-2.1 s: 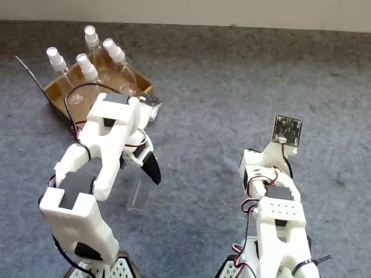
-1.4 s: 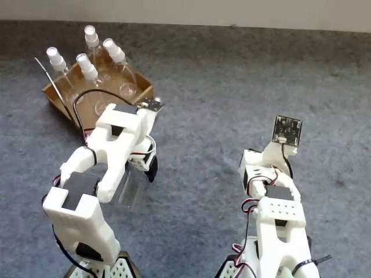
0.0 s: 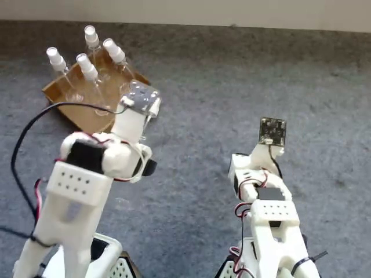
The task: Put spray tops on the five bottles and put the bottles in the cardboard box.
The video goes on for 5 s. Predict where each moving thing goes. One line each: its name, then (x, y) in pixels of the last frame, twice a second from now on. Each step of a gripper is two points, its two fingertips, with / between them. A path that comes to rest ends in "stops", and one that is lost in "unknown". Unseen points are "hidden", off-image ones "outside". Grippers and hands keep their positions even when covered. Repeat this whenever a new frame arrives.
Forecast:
clear plastic bottle: (128, 176) (120, 172) (111, 169) (102, 166) (93, 167) (93, 167) (93, 167) (105, 169) (116, 172) (128, 174) (146, 180)
white spray top with tube: (147, 120) (147, 120) (147, 120) (147, 120) (147, 120) (147, 120) (147, 120) (163, 110) (179, 100) (200, 90) (239, 77)
left gripper: (124, 156)/(155, 164) (115, 152)/(143, 157) (102, 149)/(131, 151) (89, 147)/(118, 146) (77, 150)/(106, 147) (77, 150)/(106, 147) (78, 150)/(106, 147) (92, 151)/(121, 151) (107, 151)/(135, 155) (122, 153)/(151, 161) (143, 160)/(169, 174)
right gripper: (239, 155)/(243, 156) (224, 158)/(228, 158) (195, 142)/(204, 141) (167, 127)/(180, 125) (150, 110)/(166, 108) (146, 108)/(163, 108) (148, 107)/(159, 107) (164, 94)/(174, 94) (179, 81)/(190, 81) (199, 65)/(212, 65) (239, 36)/(260, 36)

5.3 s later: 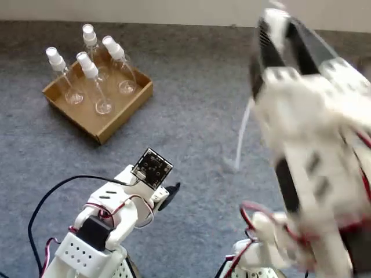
clear plastic bottle: (157, 183) (159, 182) (161, 180) (172, 181) (188, 188) (198, 200) (198, 201) (196, 199) (193, 195) (190, 190) (187, 187)
white spray top with tube: (262, 69) (333, 168) (337, 218) (314, 194) (289, 155) (276, 130) (254, 129) (237, 132) (226, 142) (215, 152) (207, 159)
left gripper: (155, 164)/(180, 182) (158, 163)/(182, 180) (158, 159)/(184, 177) (169, 159)/(197, 178) (186, 164)/(216, 188) (198, 179)/(224, 206) (198, 179)/(224, 206) (196, 178)/(222, 205) (193, 174)/(217, 201) (189, 169)/(213, 197) (186, 166)/(210, 193)
right gripper: (263, 19)/(289, 19) (353, 141)/(368, 145) (355, 198)/(370, 202) (325, 168)/(351, 171) (297, 125)/(320, 126) (281, 100)/(301, 102) (260, 100)/(278, 102) (242, 106)/(259, 106) (229, 120)/(246, 119) (217, 134)/(233, 131) (208, 142)/(224, 139)

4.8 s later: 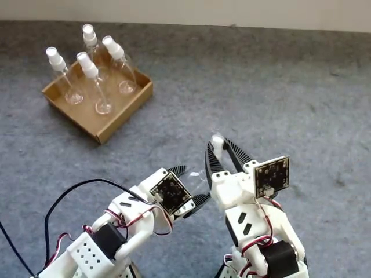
clear plastic bottle: (188, 188) (186, 184) (180, 177) (176, 171) (176, 171) (183, 178) (183, 177) (177, 164) (172, 151) (160, 137) (163, 132)
white spray top with tube: (208, 159) (204, 161) (198, 158) (194, 150) (194, 149) (203, 159) (199, 157) (188, 144) (177, 130) (160, 118) (158, 118)
left gripper: (187, 167)/(211, 195) (183, 163)/(208, 190) (177, 157)/(205, 179) (171, 154)/(204, 168) (171, 153)/(205, 167) (179, 160)/(213, 177) (177, 160)/(211, 176) (168, 146)/(204, 159) (159, 133)/(197, 142) (144, 118)/(186, 124) (143, 114)/(187, 119)
right gripper: (210, 142)/(225, 139) (205, 147)/(221, 143) (204, 157)/(224, 149) (220, 153)/(241, 145) (251, 131)/(257, 131) (235, 134)/(239, 133) (215, 136)/(219, 134) (212, 135)/(216, 133) (210, 133)/(213, 132) (196, 142)/(200, 141) (174, 156)/(177, 154)

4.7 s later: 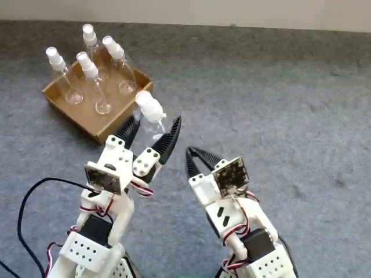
clear plastic bottle: (155, 131) (168, 133) (185, 141) (193, 143) (157, 127) (132, 117) (112, 110) (92, 103) (90, 105) (92, 110) (94, 114)
white spray top with tube: (153, 114) (161, 120) (169, 137) (171, 144) (141, 129) (117, 115) (97, 104) (77, 92) (77, 94) (82, 99) (85, 102)
left gripper: (138, 112)/(180, 116) (146, 116)/(191, 121) (171, 121)/(206, 135) (178, 124)/(211, 140) (144, 110)/(178, 120) (117, 101)/(150, 107) (94, 94)/(126, 96) (72, 86)/(102, 85) (71, 91)/(100, 89) (75, 98)/(104, 97) (77, 103)/(108, 102)
right gripper: (187, 148)/(191, 147) (165, 162)/(168, 159) (182, 152)/(185, 151) (190, 147)/(194, 146) stops

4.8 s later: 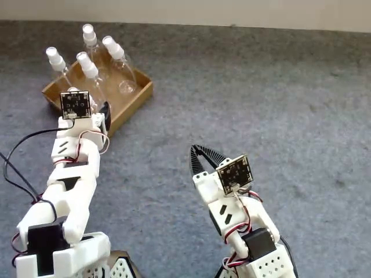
left gripper: (78, 103)/(107, 101) (76, 103)/(109, 102) (67, 107)/(116, 106) (62, 112)/(115, 111) (63, 117)/(111, 115) (70, 127)/(105, 126) (77, 137)/(98, 138) (83, 151)/(95, 153) (84, 160)/(95, 162) (100, 165)/(107, 166) (111, 177)/(117, 178)

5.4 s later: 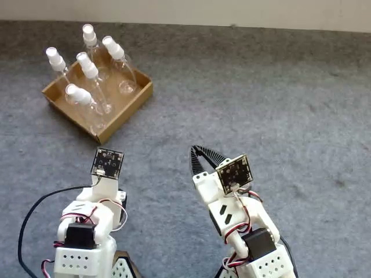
right gripper: (192, 147)/(195, 145) (214, 152)/(218, 151) (245, 164)/(248, 164) (263, 152)/(267, 152) (243, 166)/(247, 166) (241, 173)/(245, 173) (240, 195)/(244, 195) stops

